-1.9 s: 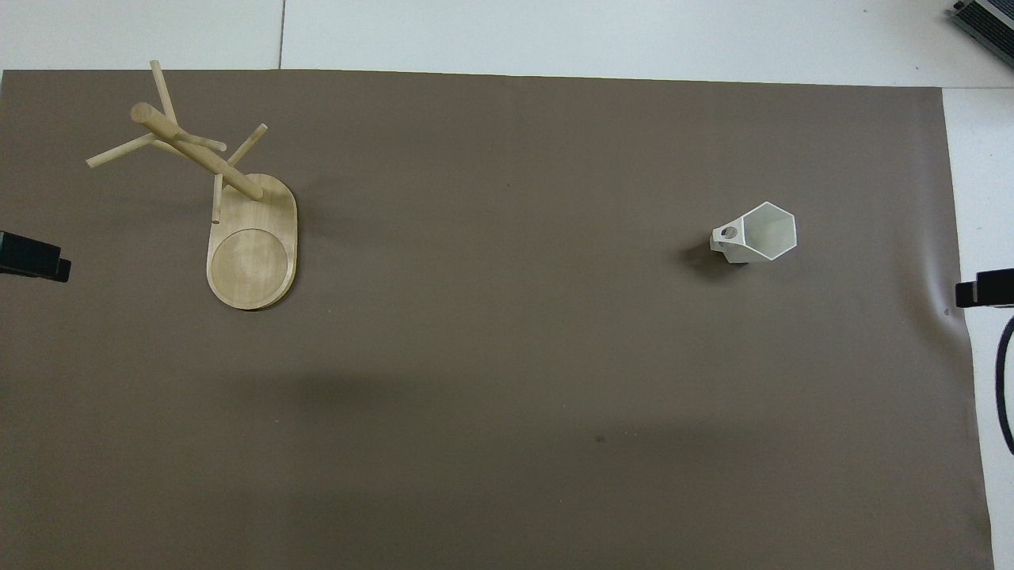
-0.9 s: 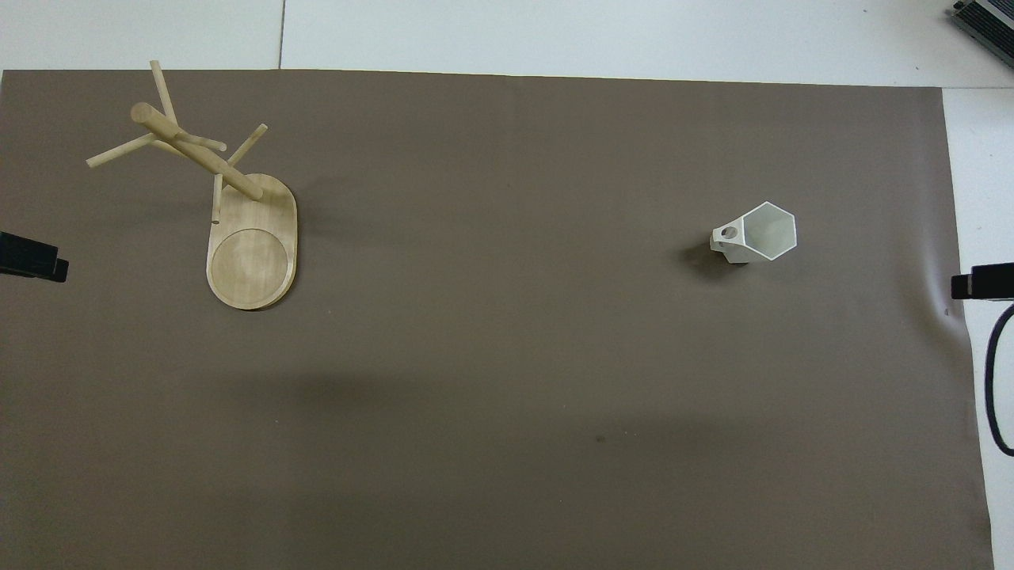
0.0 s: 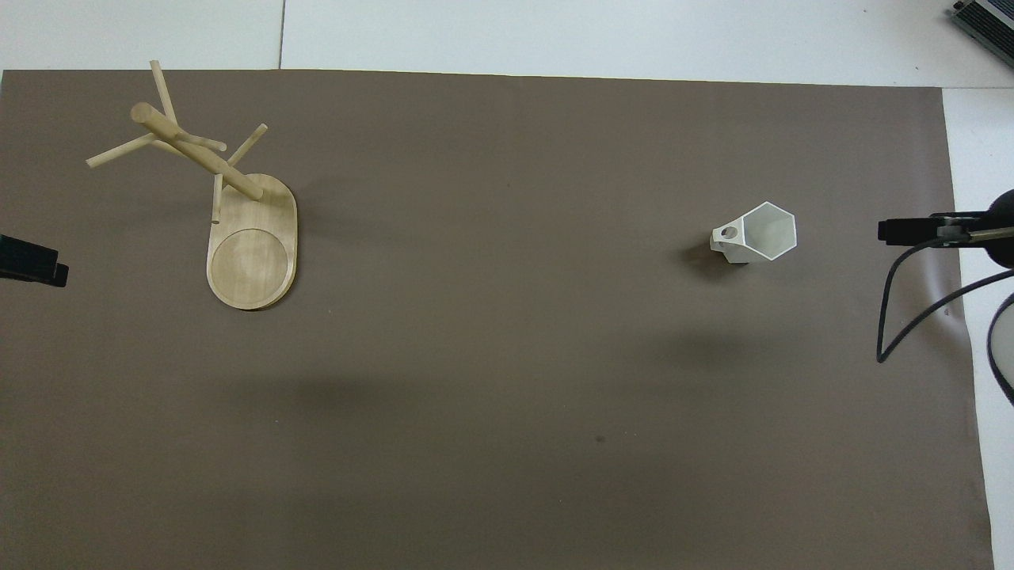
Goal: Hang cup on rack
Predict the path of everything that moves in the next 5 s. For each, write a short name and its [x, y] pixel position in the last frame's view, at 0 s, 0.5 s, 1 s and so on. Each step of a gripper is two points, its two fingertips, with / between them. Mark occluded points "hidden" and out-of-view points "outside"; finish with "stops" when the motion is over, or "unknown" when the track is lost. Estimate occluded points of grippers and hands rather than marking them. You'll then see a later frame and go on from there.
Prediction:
white hexagonal cup: [756, 233] [756, 233] [756, 233] [756, 233] [749, 229] [721, 215] [661, 202] [548, 231] [437, 213] [402, 227] [382, 238]
robot's left gripper: [65, 270]/outside [76, 270]/outside [76, 270]/outside [76, 270]/outside [76, 270]/outside [76, 270]/outside [73, 271]/outside [80, 285]/outside [149, 291]/[79, 266] [219, 294]/[176, 235] [280, 300]/[258, 231]
robot's right gripper: [930, 223]/[860, 225] [858, 227]/[800, 225] [824, 227]/[770, 224] [807, 230]/[777, 227] [784, 232]/[782, 232] [760, 208]/[758, 207] [656, 202]/[654, 202] [535, 226]/[533, 225] [490, 211]/[488, 211] [454, 223]/[452, 222] [439, 238]/[437, 238]

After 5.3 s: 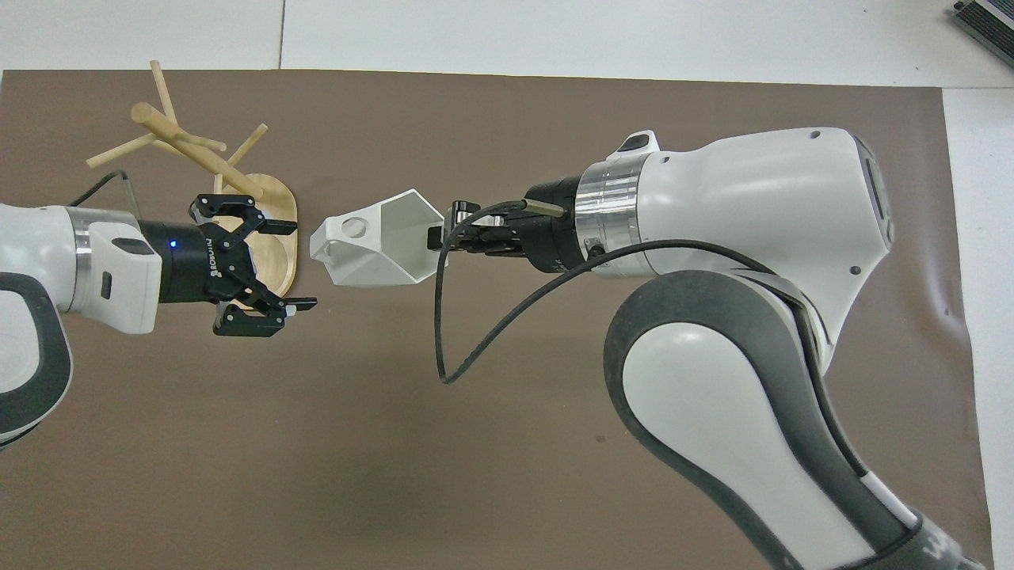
white hexagonal cup: [380, 241] [380, 241] [380, 241] [380, 243] [380, 244] [378, 240] [367, 229] [350, 225] [329, 217] [304, 200] [288, 184]
robot's left gripper: [314, 297]/[297, 228] [345, 297]/[329, 225] [373, 302]/[357, 226] [374, 290]/[360, 227] [374, 289]/[361, 228] [375, 288]/[362, 227] [365, 274]/[348, 215] [335, 266]/[311, 214] [310, 250]/[276, 207] [300, 232]/[261, 196] [298, 225]/[259, 192]
robot's right gripper: [439, 239]/[437, 239] [439, 239]/[437, 239] [439, 239]/[437, 239] [438, 242]/[436, 242] [439, 241]/[437, 241] [440, 241]/[437, 240] [470, 245]/[423, 234] [507, 233]/[445, 217] [645, 199]/[581, 193] [783, 202]/[714, 193] [889, 217]/[816, 201]

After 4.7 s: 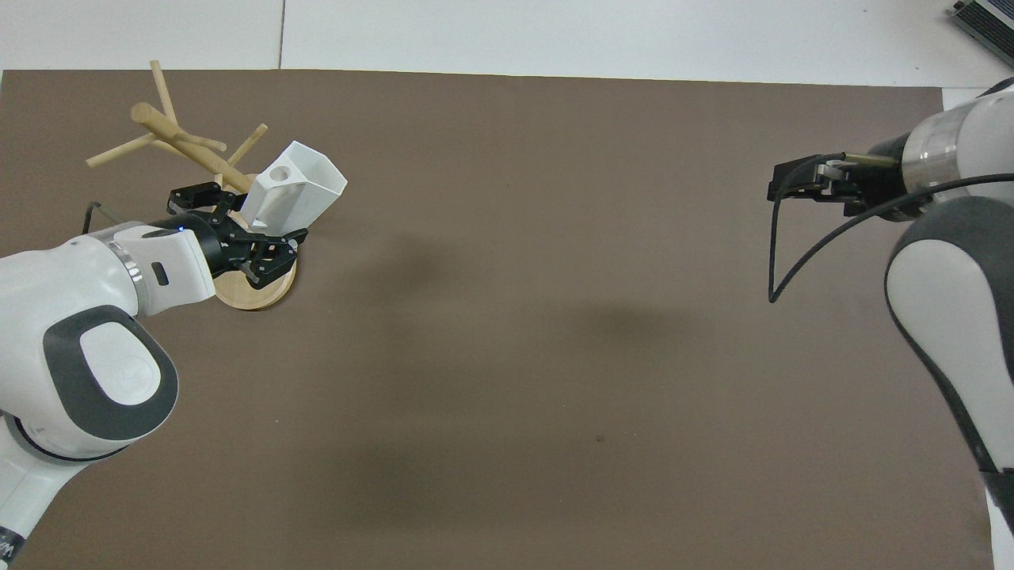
white hexagonal cup: [293, 190] [283, 179] [266, 162] [255, 153] [253, 153] [250, 157] [243, 159] [240, 161] [223, 158] stops
robot's left gripper: [302, 229]/[263, 195] [290, 218]/[251, 185] [271, 197]/[229, 165] [277, 191]/[234, 173] [278, 187]/[235, 178] [281, 189]/[240, 183] [272, 187]/[231, 184] [271, 186]/[231, 187] [254, 180]/[216, 187] [263, 181]/[226, 190] [265, 172]/[212, 179]
robot's right gripper: [841, 206]/[771, 192] [913, 224]/[836, 209] [956, 255]/[873, 237] [981, 275]/[896, 254] [1000, 279]/[915, 257] [1001, 280]/[915, 257] [1012, 269]/[927, 246] stops

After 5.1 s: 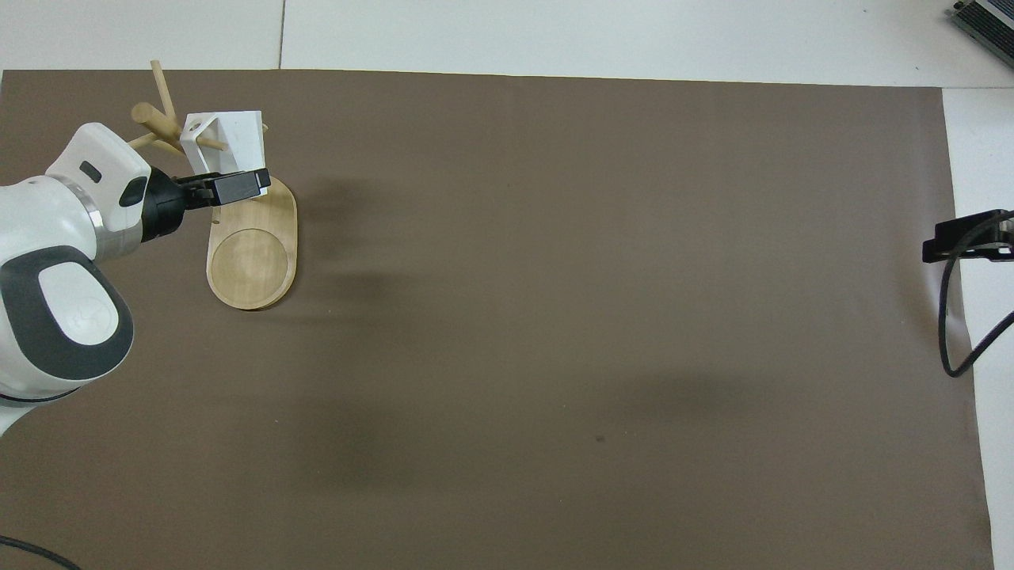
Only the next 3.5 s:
robot's left gripper: [264, 174]/[210, 178] [204, 200]/[132, 194] [128, 244]/[36, 231] [101, 258]/[4, 245] [92, 270]/outside [91, 280]/outside [75, 278]/outside [75, 278]/outside

